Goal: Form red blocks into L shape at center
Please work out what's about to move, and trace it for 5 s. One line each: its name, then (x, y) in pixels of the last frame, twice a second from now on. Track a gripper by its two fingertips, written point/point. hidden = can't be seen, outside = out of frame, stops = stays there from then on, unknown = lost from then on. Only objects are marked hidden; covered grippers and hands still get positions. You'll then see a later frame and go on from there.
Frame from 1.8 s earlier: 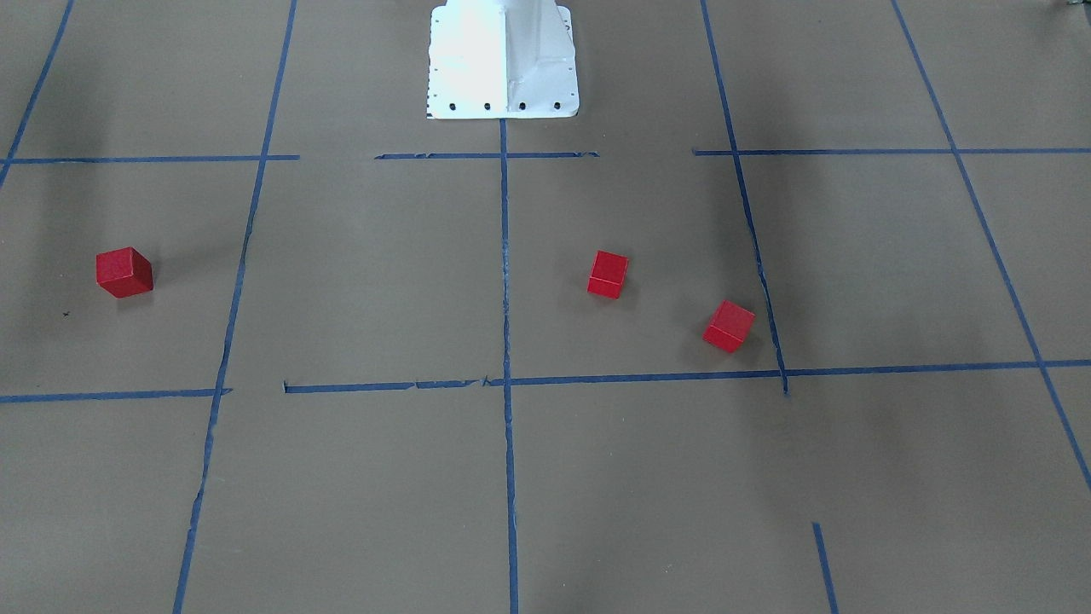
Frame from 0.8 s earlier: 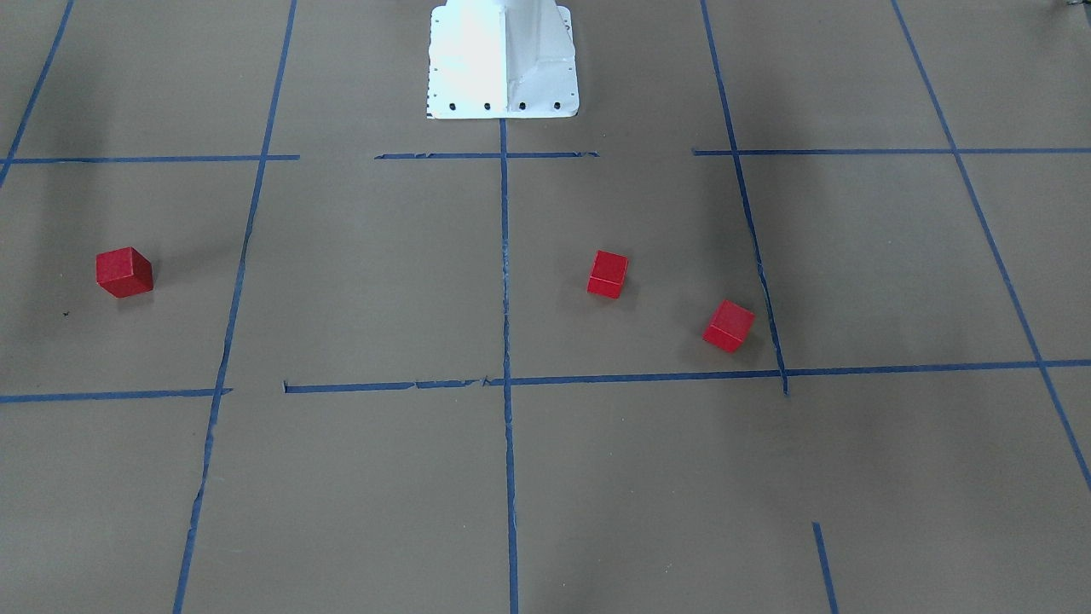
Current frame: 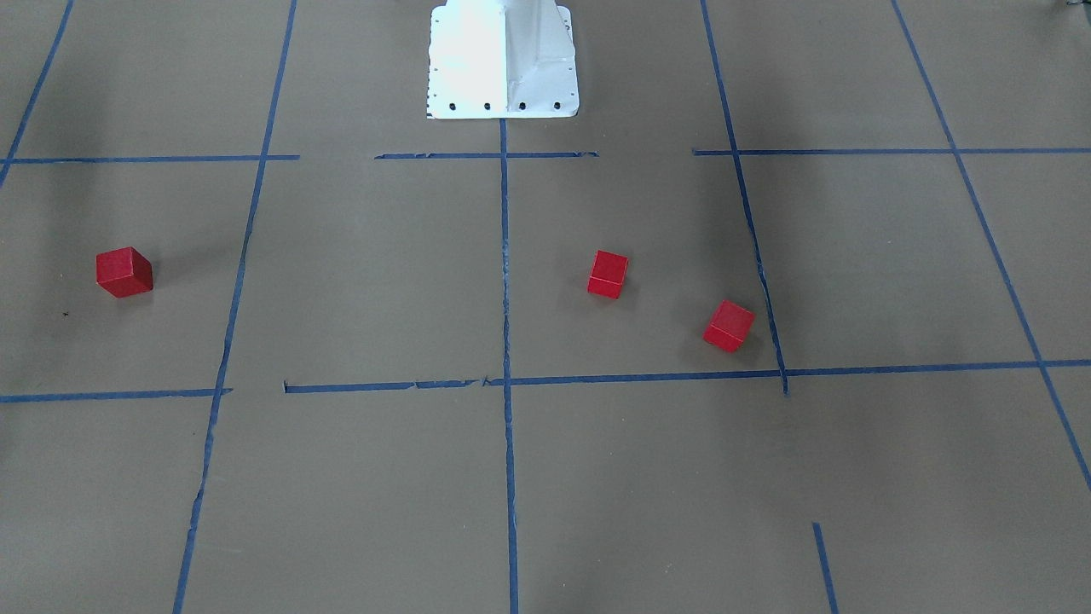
red block: (124, 271) (124, 271) (124, 271) (124, 271) (124, 271) (131, 269) (138, 266) (185, 255) (325, 225) (416, 218) (477, 226)
robot's right gripper: outside outside (81, 213)/(11, 230) (125, 237)/(57, 254) (134, 258)/(68, 274) (146, 265)/(82, 281) (155, 274)/(97, 288) (195, 258)/(158, 266) (366, 223)/(331, 229) (491, 225)/(458, 226) (518, 239)/(485, 238)

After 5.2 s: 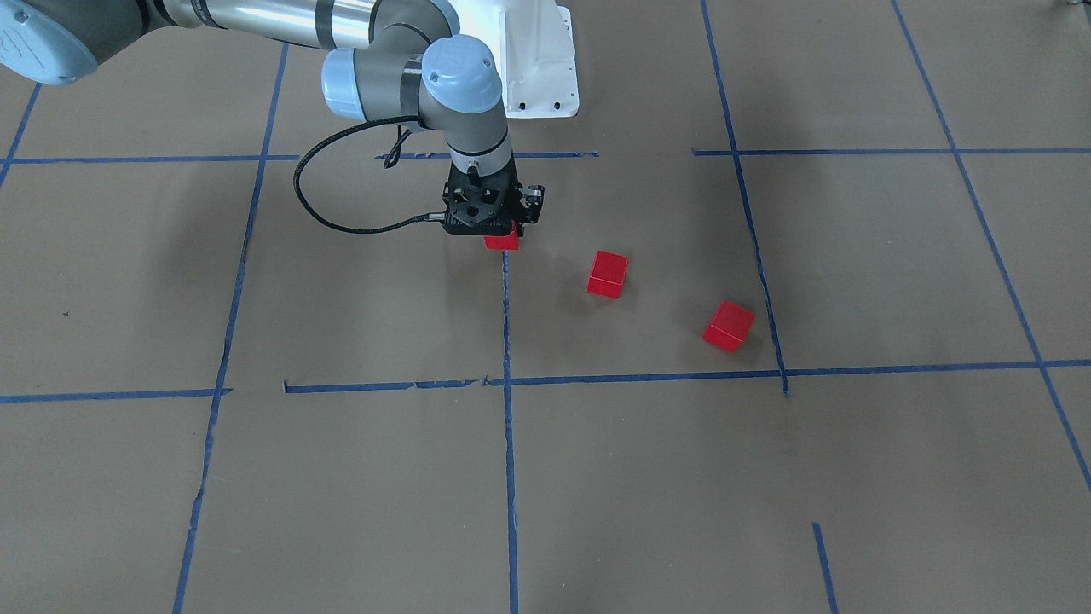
robot's left gripper: outside outside outside outside outside outside/(1036, 165) (906, 225)/(850, 200) (746, 257)/(688, 231) (661, 267)/(604, 250) (646, 273)/(589, 257) (634, 285)/(581, 269)
robot's right gripper: (521, 239)/(489, 238) (523, 237)/(491, 236) (524, 235)/(492, 235) (527, 234)/(488, 235) (536, 224)/(479, 226) (491, 185)/(430, 194) (398, 197)/(336, 207) (335, 210)/(272, 219) (314, 212)/(250, 219) stops

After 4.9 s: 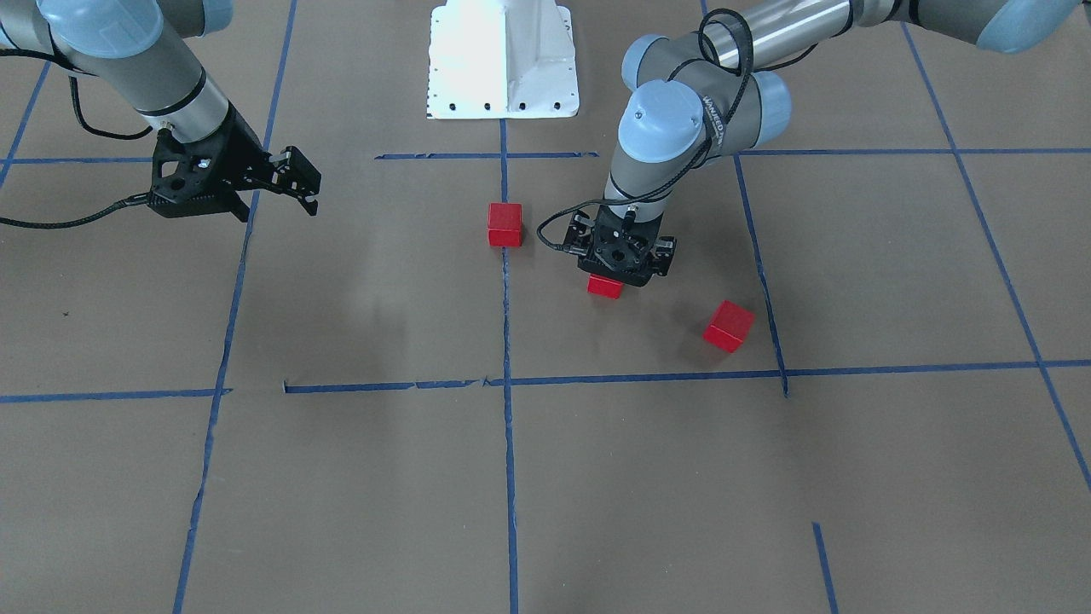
red block: (607, 275) (578, 270) (549, 266) (520, 261) (513, 255) (507, 251) stops
robot's left gripper: (637, 281)/(582, 265) (622, 293)/(589, 283) (585, 294)/(551, 286) (536, 271)/(502, 268) (525, 261)/(491, 258) (521, 262)/(488, 260) (520, 261)/(486, 259) (520, 261)/(486, 259) (519, 261)/(485, 259) (519, 260)/(483, 258) (525, 257)/(468, 252)

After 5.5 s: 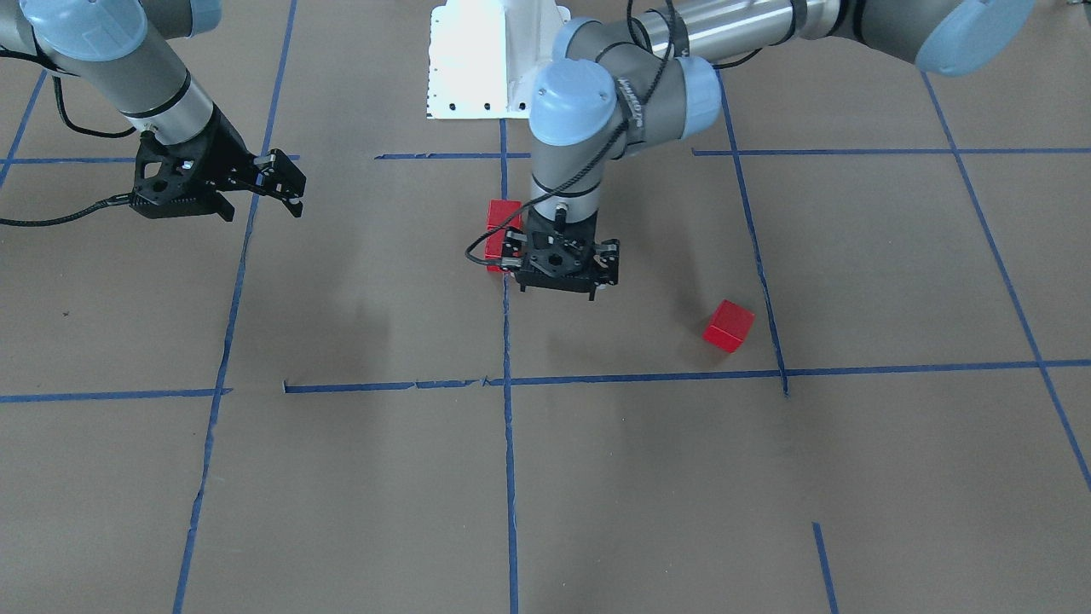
red block: (730, 326) (730, 326) (730, 326) (730, 326) (730, 326) (723, 325) (698, 316) (654, 293) (596, 244) (580, 241) (567, 239)
robot's left gripper: (591, 299)/(529, 291) (734, 344)/(672, 323) (777, 352)/(718, 326) (757, 339)/(701, 315) (750, 335)/(695, 311) (748, 337)/(697, 315) (726, 338)/(691, 325) (670, 293)/(634, 295) (606, 238)/(583, 259) (579, 223)/(569, 252) (570, 227)/(569, 257)

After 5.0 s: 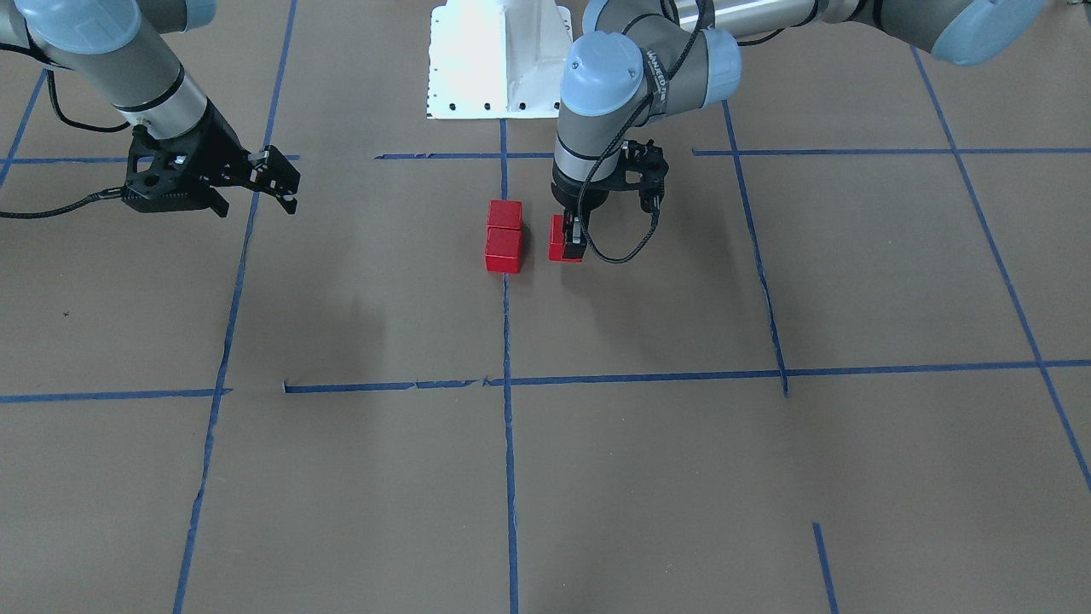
red block: (566, 239) (556, 242) (547, 245) (540, 247) stops
robot's left gripper: (568, 229)/(568, 259) (550, 245)/(551, 274) (543, 238)/(543, 267) (542, 237)/(542, 267) (540, 239)/(541, 269) (539, 240)/(540, 269) (537, 233)/(537, 274) (537, 227)/(536, 276) (570, 218)/(558, 266) (670, 231)/(643, 274) (839, 235)/(794, 263)
robot's right gripper: (291, 212)/(228, 215) (291, 211)/(228, 214) (289, 211)/(226, 214) (289, 211)/(226, 214) (289, 210)/(227, 214) (290, 210)/(227, 214) (290, 210)/(227, 214) (290, 210)/(227, 213) (279, 210)/(216, 214) (192, 220)/(126, 225) (51, 239)/outside

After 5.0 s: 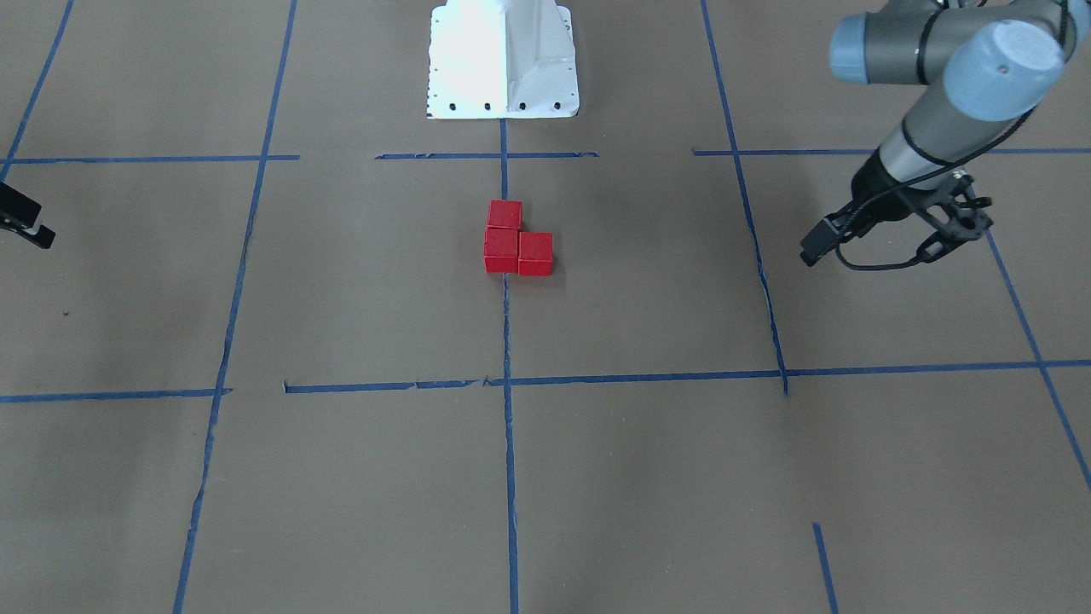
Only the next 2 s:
robot's left gripper: (849, 235)/(803, 261) (1052, 241)/(991, 244) outside/(1071, 238) outside/(1086, 234) outside
robot's right gripper: (45, 240)/outside outside outside stops

